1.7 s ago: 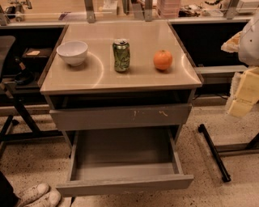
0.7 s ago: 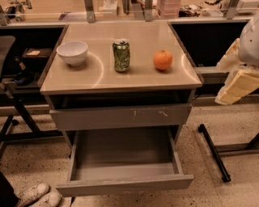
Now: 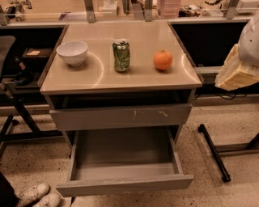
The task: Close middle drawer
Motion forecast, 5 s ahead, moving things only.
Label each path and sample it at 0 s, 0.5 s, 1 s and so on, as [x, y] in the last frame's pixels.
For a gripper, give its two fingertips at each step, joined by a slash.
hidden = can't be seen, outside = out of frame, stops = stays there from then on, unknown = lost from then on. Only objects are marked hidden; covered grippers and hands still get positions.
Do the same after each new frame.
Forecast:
robot gripper with yellow fingers: [218, 86]/[216, 82] [211, 110]/[210, 105] [203, 132]/[201, 127] [194, 153]/[192, 148] [185, 174]/[183, 169] [168, 193]/[167, 189] [160, 202]/[159, 198] [156, 204]/[154, 200] [153, 201]/[151, 198] [150, 198]/[149, 195] [148, 194]/[147, 191]

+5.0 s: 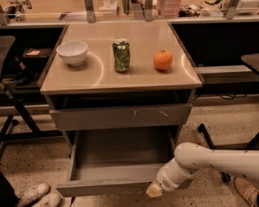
gray wooden drawer: [124, 158] [124, 155] [124, 152] [124, 150] [124, 147] [123, 145] [123, 142] [123, 137] [123, 134] [123, 133] [122, 131]
robot gripper with yellow fingers: [148, 194]/[147, 191] [146, 190]/[145, 187] [144, 186]/[142, 184] [143, 182]/[142, 179] [142, 178]/[141, 175] [142, 173]/[141, 171] [143, 167]/[142, 165] [143, 162]/[142, 160] [143, 157]/[143, 155] [143, 156]/[143, 154] [144, 154]/[143, 152]

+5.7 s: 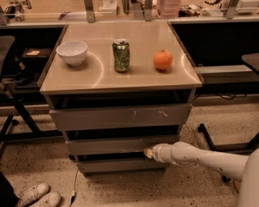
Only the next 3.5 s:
robot gripper with yellow fingers: [145, 152]/[144, 150] [158, 152]/[158, 150] [167, 148]/[167, 145] [170, 143]/[171, 140] [170, 143]/[171, 140] [160, 139]/[179, 140] [163, 140]/[189, 144] [170, 142]/[197, 148]

